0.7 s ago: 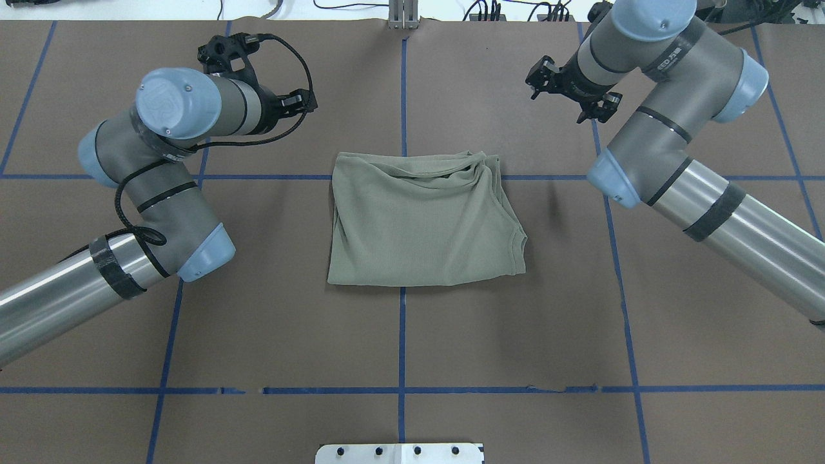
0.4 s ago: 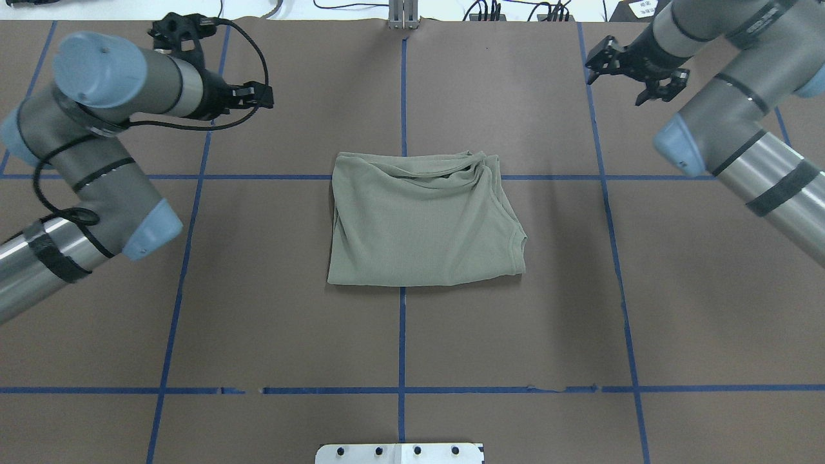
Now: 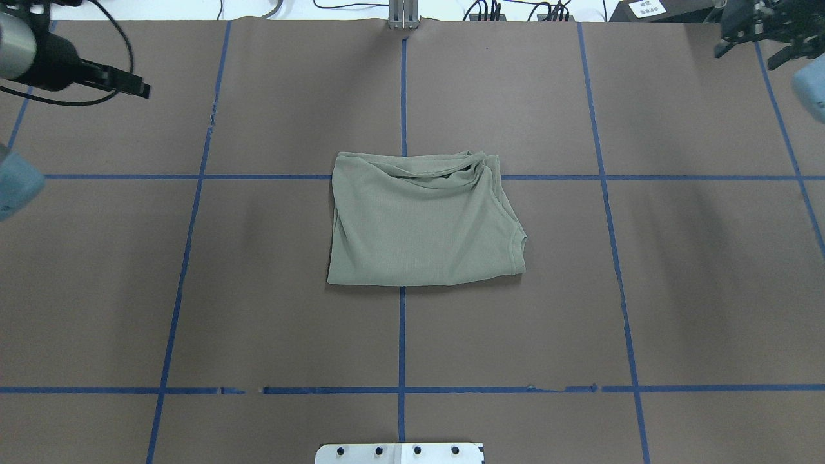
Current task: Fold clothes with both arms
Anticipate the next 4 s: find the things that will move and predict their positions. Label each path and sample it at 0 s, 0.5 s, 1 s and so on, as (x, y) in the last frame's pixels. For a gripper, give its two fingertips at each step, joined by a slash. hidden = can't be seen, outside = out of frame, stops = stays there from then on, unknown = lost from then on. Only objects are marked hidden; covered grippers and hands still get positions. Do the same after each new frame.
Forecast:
robot's left gripper: (110, 83)/(155, 93) outside outside outside outside outside outside outside outside
robot's right gripper: (714, 56)/(763, 67) outside outside outside outside outside outside outside outside

